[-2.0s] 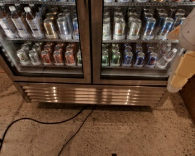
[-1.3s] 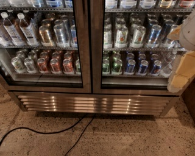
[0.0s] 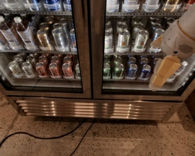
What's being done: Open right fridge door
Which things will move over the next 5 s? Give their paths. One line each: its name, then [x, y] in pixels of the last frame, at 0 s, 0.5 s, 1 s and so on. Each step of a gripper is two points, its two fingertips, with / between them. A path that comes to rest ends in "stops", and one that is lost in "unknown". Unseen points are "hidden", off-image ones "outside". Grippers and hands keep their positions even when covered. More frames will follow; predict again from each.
robot gripper: [151, 44]/[153, 89] [135, 47]/[135, 87] [130, 45]/[129, 84] [128, 41]/[129, 81] [125, 39]/[129, 78] [123, 34]/[131, 73] [125, 25]/[136, 66] [126, 19]/[138, 61] [126, 20]/[134, 62] [127, 23]/[133, 67] [133, 39]/[136, 96]

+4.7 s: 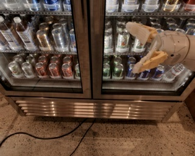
steel-framed glass fridge door: [143, 49] [143, 49] [143, 49] [143, 49] [143, 49] [143, 49] [143, 49] [143, 49] [143, 49] [143, 49] [157, 56]
robot gripper: [127, 25]/[133, 71] [132, 38]/[135, 94] [130, 34]/[133, 88] [128, 30]/[128, 81] [125, 26]/[122, 75] [120, 27]/[120, 71] [120, 24]/[119, 62] [119, 24]/[118, 61] [119, 24]/[117, 61] [123, 16]/[116, 42] [135, 12]/[118, 34]

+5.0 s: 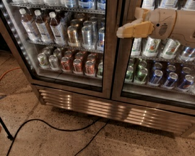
steel-framed glass fridge door: [157, 56] [158, 58] [158, 58] [158, 58] [158, 58] [155, 57] [146, 52] [146, 52] [146, 52] [146, 52] [151, 56]
robot gripper: [135, 12]/[118, 34] [131, 13]/[118, 35] [130, 13]/[115, 31] [130, 13]/[114, 24] [130, 13]/[116, 21] [127, 14]/[117, 20] [117, 18]/[115, 20] [117, 18]/[115, 20] [119, 17]/[115, 25] [123, 14]/[116, 32] [128, 13]/[118, 35]

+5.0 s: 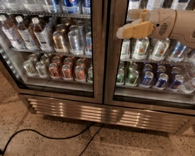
steel-framed glass fridge door: [151, 56] [151, 53] [151, 53] [157, 56] [160, 57] [160, 57] [160, 57] [159, 56] [157, 54] [147, 52] [118, 51]
robot gripper: [128, 13]/[118, 35] [125, 12]/[116, 34] [127, 10]/[116, 30] [131, 10]/[117, 29] [133, 10]/[116, 25] [132, 10]/[115, 20] [132, 9]/[119, 16] [131, 9]/[119, 16] [128, 9]/[118, 16] [126, 10]/[117, 16] [122, 12]/[116, 16]

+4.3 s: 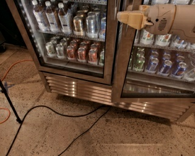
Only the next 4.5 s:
steel-framed glass fridge door: [157, 53] [128, 51] [98, 50] [79, 49] [79, 49] [79, 49] [80, 49] [80, 50] [82, 50] [90, 52]
robot gripper: [128, 9]/[118, 16] [124, 11]/[117, 16] [119, 13]/[116, 16] [117, 14]/[115, 16] [115, 16]/[113, 19] [114, 26]/[112, 28] [106, 39]/[105, 41] [99, 55]/[98, 57] [93, 66]/[92, 69] [89, 72]/[89, 75]

